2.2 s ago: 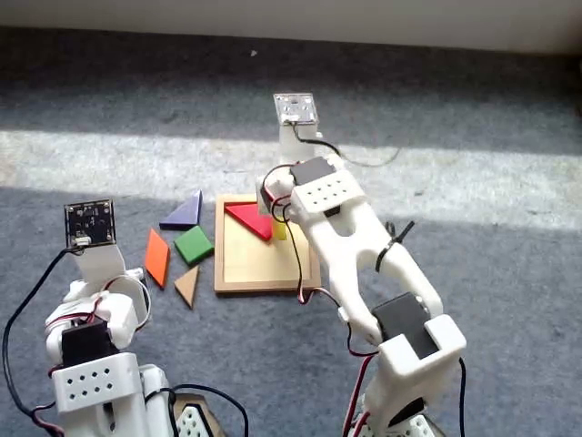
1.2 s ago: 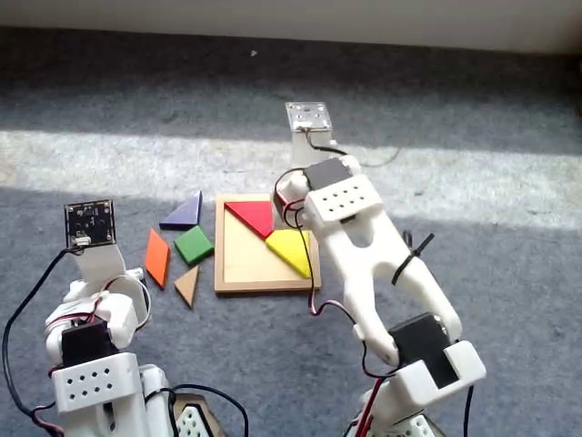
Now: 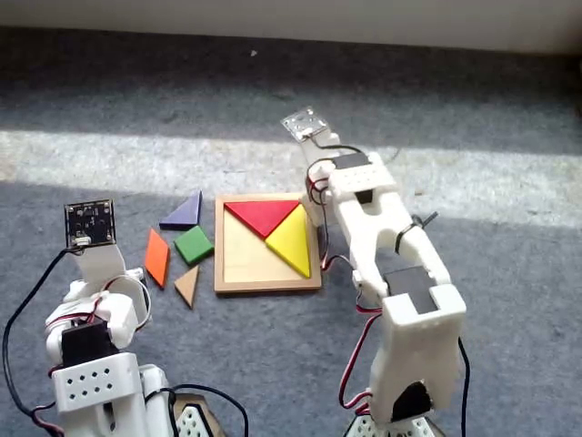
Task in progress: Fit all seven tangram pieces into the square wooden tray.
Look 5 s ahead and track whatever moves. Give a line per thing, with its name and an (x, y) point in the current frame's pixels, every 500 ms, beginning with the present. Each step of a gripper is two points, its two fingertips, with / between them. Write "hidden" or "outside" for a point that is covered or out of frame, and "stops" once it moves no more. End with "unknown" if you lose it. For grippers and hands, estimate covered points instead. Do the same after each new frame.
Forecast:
small blue triangle: hidden hidden (346, 224) (350, 231) hidden hidden hidden hidden (322, 208) hidden hidden
right gripper: (319, 227)/(346, 211) (325, 221)/(352, 207) (330, 215)/(358, 203) (336, 225)/(364, 214) (334, 239)/(364, 226) (335, 246)/(364, 232) (336, 245)/(361, 233) (329, 237)/(350, 225) (321, 229)/(341, 217) (322, 236)/(343, 223) (325, 231)/(344, 215)

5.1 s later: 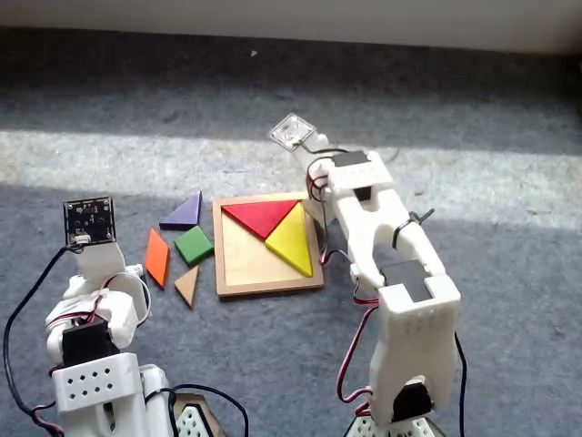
small blue triangle: hidden (343, 238) (341, 259) hidden hidden hidden hidden hidden hidden hidden hidden
right gripper: (326, 229)/(345, 213) (331, 237)/(353, 218) (336, 241)/(359, 225) (331, 260)/(355, 242) (328, 268)/(353, 249) (328, 275)/(353, 254) (329, 277)/(352, 256) (330, 277)/(350, 257) (330, 280)/(349, 259) (325, 275)/(344, 257) (312, 270)/(331, 254)

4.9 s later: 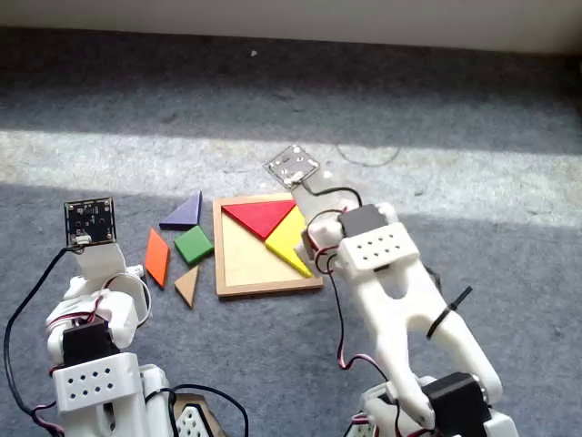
right gripper: (321, 271)/(340, 255) (276, 265)/(295, 248) (240, 260)/(259, 244) (238, 264)/(258, 247) (243, 272)/(264, 254) (242, 264)/(265, 251) (240, 254)/(265, 247) (239, 250)/(264, 249) (240, 247)/(264, 252) (243, 248)/(264, 260) (247, 252)/(265, 267)

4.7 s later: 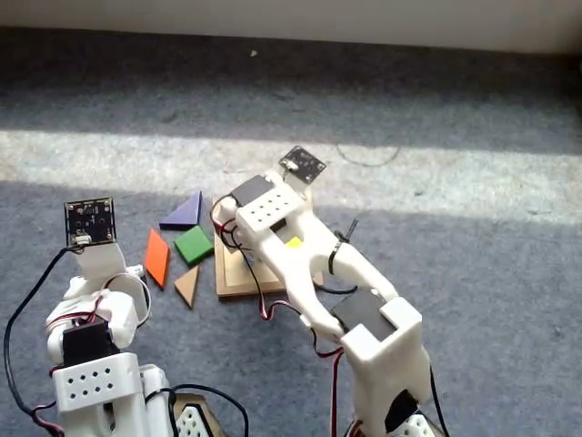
small blue triangle: (256, 257) (259, 262) (263, 267) (263, 267) (263, 267) (263, 268) (267, 269) (284, 273) (292, 274) (296, 275) (297, 275)
right gripper: (246, 249)/(264, 264) (247, 254)/(266, 269) (249, 259)/(267, 274) (248, 226)/(268, 234) (259, 238)/(277, 230) (245, 270)/(256, 260) (249, 271)/(260, 262) (267, 273)/(277, 265) (274, 265)/(284, 258) (305, 247)/(316, 240) (358, 254)/(370, 251)

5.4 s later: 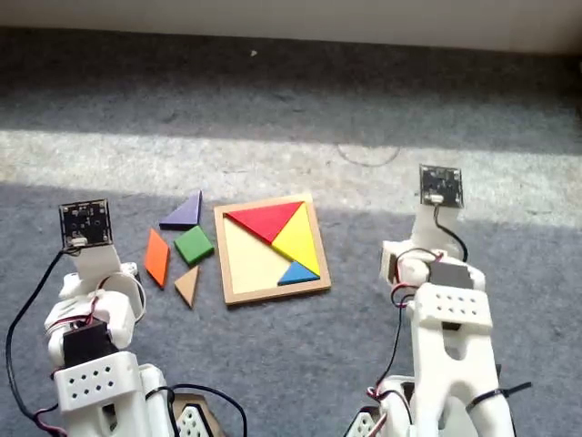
left gripper: (107, 290)/(120, 288) (120, 273)/(134, 275) (133, 257)/(148, 262) (172, 244)/(197, 263) (178, 235)/(206, 258) (179, 236)/(205, 258) (180, 241)/(204, 262) (185, 242)/(208, 263) (227, 239)/(251, 255) (241, 248)/(264, 262) (240, 252)/(258, 263)
right gripper: (406, 278)/(417, 280) (406, 276)/(418, 279) (407, 275)/(419, 278) (406, 278)/(418, 280) (406, 278)/(418, 280) (406, 278)/(418, 280) (406, 278)/(418, 280) (406, 278)/(418, 280) (423, 279)/(435, 283) stops

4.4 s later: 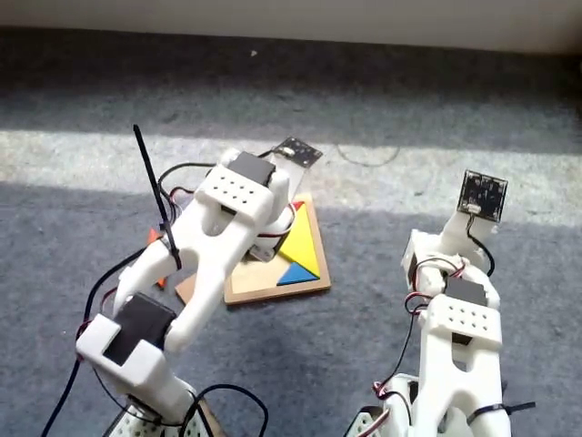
green square: hidden hidden (256, 272) (258, 273) (262, 273) (267, 270) (272, 267) stops
left gripper: (241, 247)/(265, 261) (240, 251)/(259, 263) (239, 255)/(254, 265) (240, 257)/(254, 266) (243, 259)/(256, 267) (237, 257)/(250, 264) (231, 254)/(244, 261) (211, 266)/(227, 273) (180, 288)/(203, 293) (177, 291)/(203, 299) (175, 291)/(201, 298)

